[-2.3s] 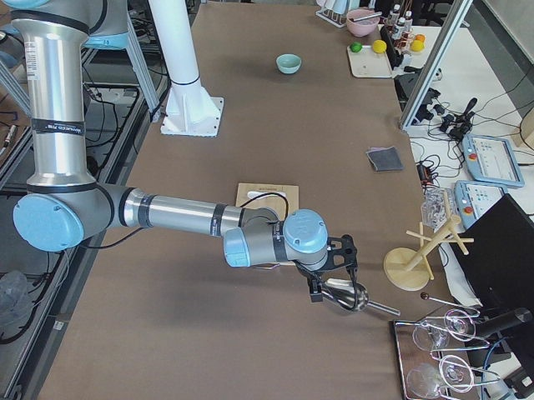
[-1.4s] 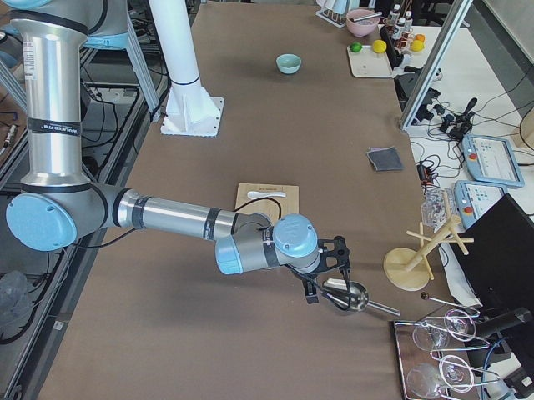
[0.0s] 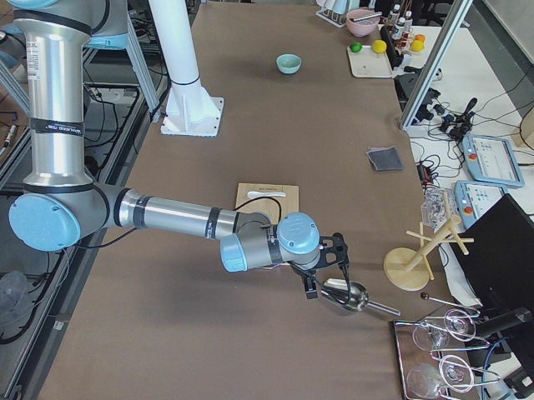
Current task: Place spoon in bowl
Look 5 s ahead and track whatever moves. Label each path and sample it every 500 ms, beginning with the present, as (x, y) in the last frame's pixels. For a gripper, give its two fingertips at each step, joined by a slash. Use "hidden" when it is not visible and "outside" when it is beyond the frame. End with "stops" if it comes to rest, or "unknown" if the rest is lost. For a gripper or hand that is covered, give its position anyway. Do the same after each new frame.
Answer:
light green bowl: (289, 63) (289, 63) (289, 63) (289, 64) (290, 65) (291, 67) (289, 77) (284, 94) (279, 103) (275, 107) (271, 111)
left gripper: outside outside (291, 44)/(291, 41) (291, 56)/(291, 53) (292, 59)/(292, 56) (293, 61)/(293, 59) (290, 71)/(290, 69) (283, 88)/(283, 86) (279, 96)/(279, 95) (275, 100)/(275, 98) (271, 104)/(271, 102)
right gripper: (312, 298)/(311, 292) (314, 285)/(313, 280) (315, 276)/(314, 271) (313, 269)/(312, 264) (311, 255)/(311, 250) (310, 241)/(309, 236) (301, 224)/(301, 219) (287, 203)/(287, 199) (280, 197)/(280, 192) (277, 198)/(277, 194) (274, 200)/(274, 195)

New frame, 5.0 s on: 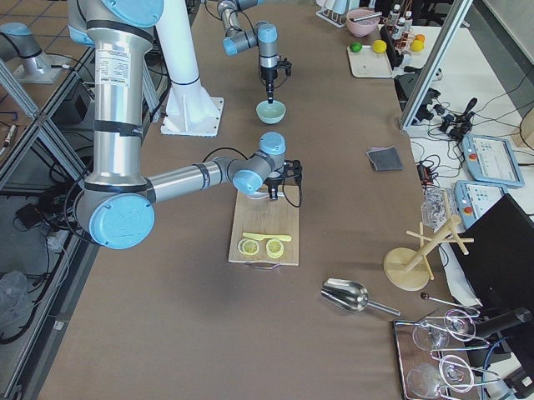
white spoon: (264, 195) (264, 194) (267, 182) (275, 148) (280, 124) (281, 113) (280, 110) (277, 113) hidden hidden (275, 115)
left gripper: (270, 104)/(270, 102) (271, 105)/(271, 101) (274, 98)/(274, 94) (280, 80)/(280, 76) (286, 64)/(286, 61) (293, 50)/(293, 48) (298, 38)/(298, 36) (301, 27)/(301, 25) (304, 13)/(304, 10) outside outside
right gripper: (274, 200)/(274, 195) (274, 198)/(274, 194) (276, 185)/(276, 182) (282, 151)/(282, 148) (285, 128)/(285, 126) (285, 119)/(285, 116) (288, 126)/(288, 123) (292, 147)/(292, 143) (301, 179)/(301, 175) (307, 231)/(306, 226) (310, 283)/(309, 277)

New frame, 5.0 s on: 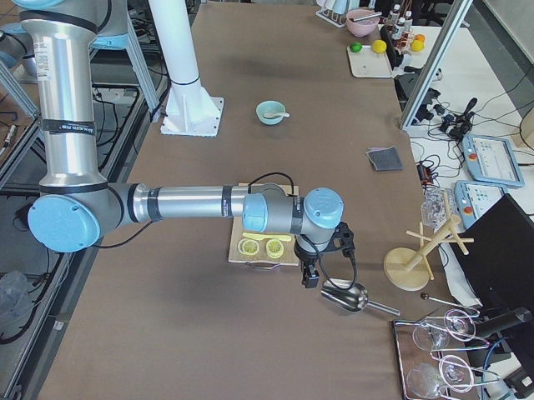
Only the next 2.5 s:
right gripper: (310, 288)/(310, 282) (304, 299)/(303, 293) (300, 303)/(300, 297) stops

